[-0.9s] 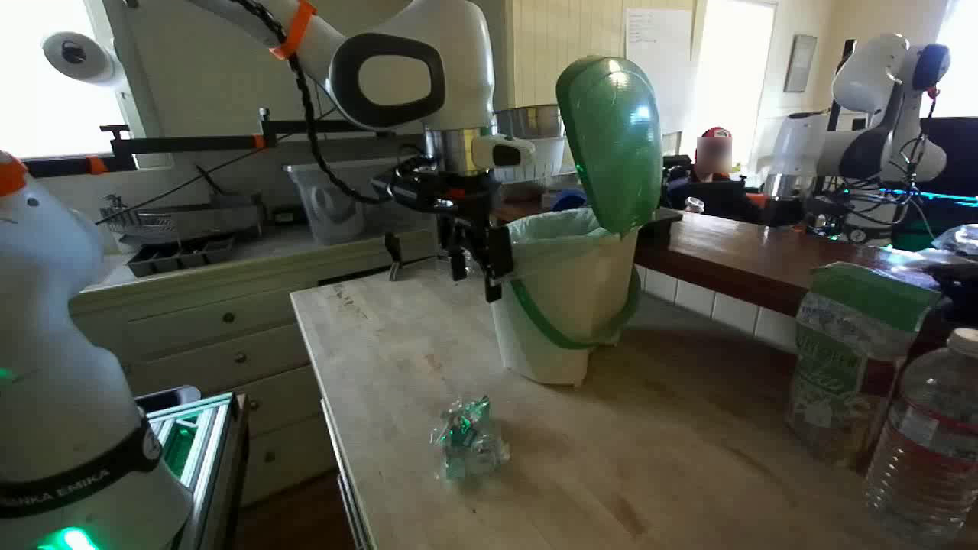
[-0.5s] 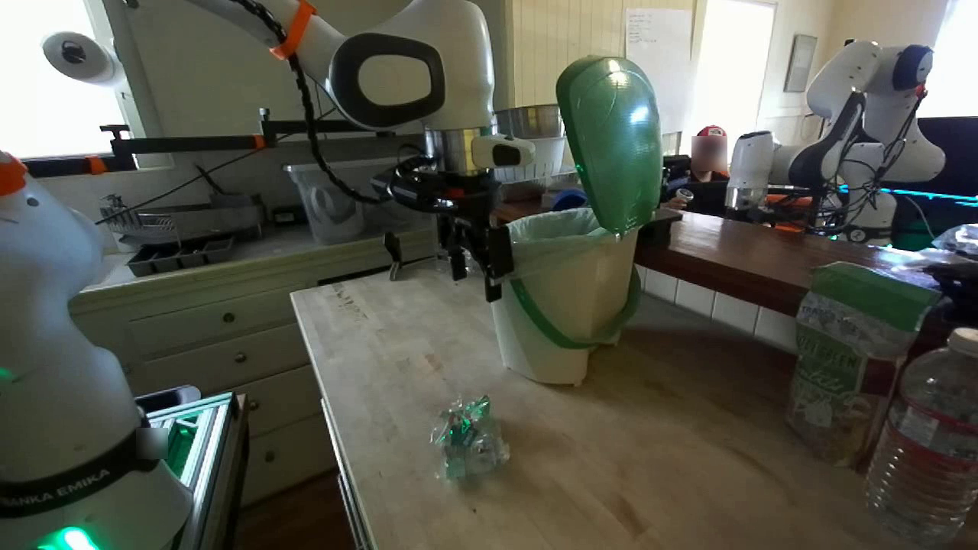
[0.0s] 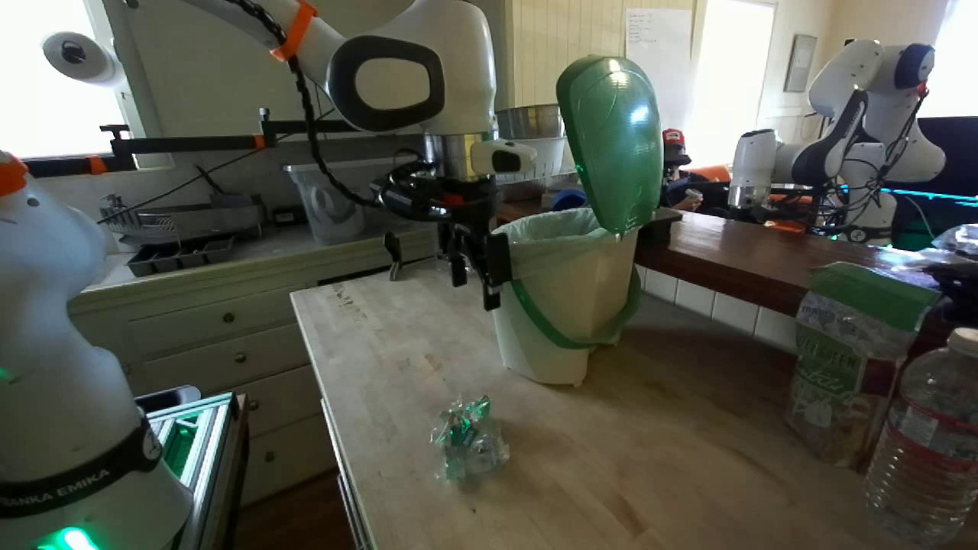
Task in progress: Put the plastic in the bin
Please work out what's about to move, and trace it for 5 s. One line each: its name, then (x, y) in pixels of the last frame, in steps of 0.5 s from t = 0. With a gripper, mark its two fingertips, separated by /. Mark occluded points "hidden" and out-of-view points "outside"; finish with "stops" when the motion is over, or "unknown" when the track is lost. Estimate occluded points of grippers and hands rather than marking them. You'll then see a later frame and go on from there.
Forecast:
crumpled clear and green plastic wrapper: (469, 440) (469, 440) (469, 440) (469, 440) (471, 439) (473, 439) (474, 438) (474, 438) (475, 437) (481, 423) (477, 400)
gripper: (492, 307)/(461, 287) (481, 335)/(452, 312) (482, 373)/(442, 351) (502, 399)/(455, 377) (494, 435)/(459, 418) (488, 422)/(482, 419) (477, 391)/(476, 390) (505, 399)/(477, 387) (526, 430)/(474, 407) (510, 433)/(480, 416) (490, 417)/(489, 416)

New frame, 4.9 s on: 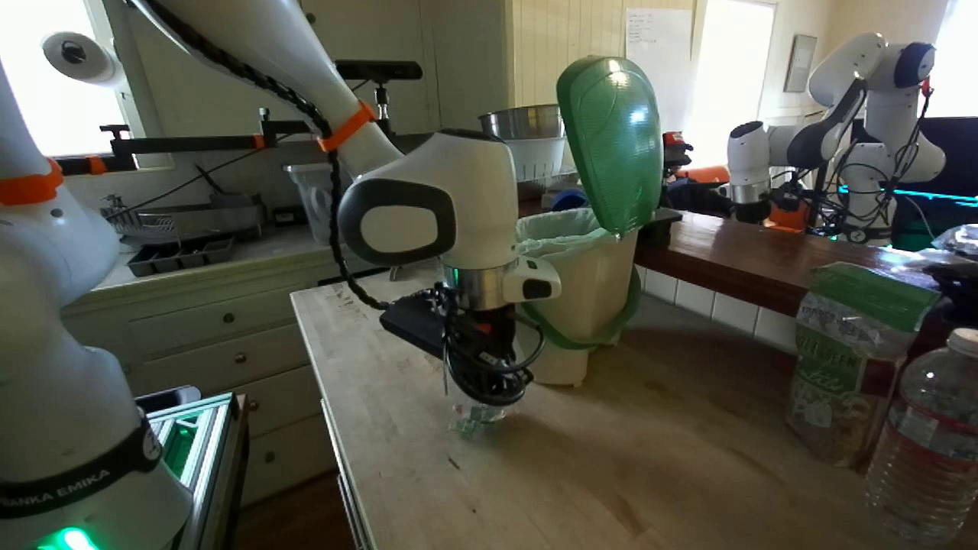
crumpled clear and green plastic wrapper: (478, 403) (466, 379) (453, 352) (436, 306) (440, 256) (471, 217) (502, 178) (533, 176) (538, 180) (539, 179) hidden
gripper: (492, 418)/(488, 415) (490, 402)/(490, 401) (474, 367)/(473, 367) (458, 326)/(458, 326) (463, 274)/(462, 274) (482, 218)/(482, 218) (528, 180)/(527, 180) (554, 182)/(549, 183) (574, 177)/(545, 185) (586, 167)/(544, 179) (604, 169)/(561, 189)

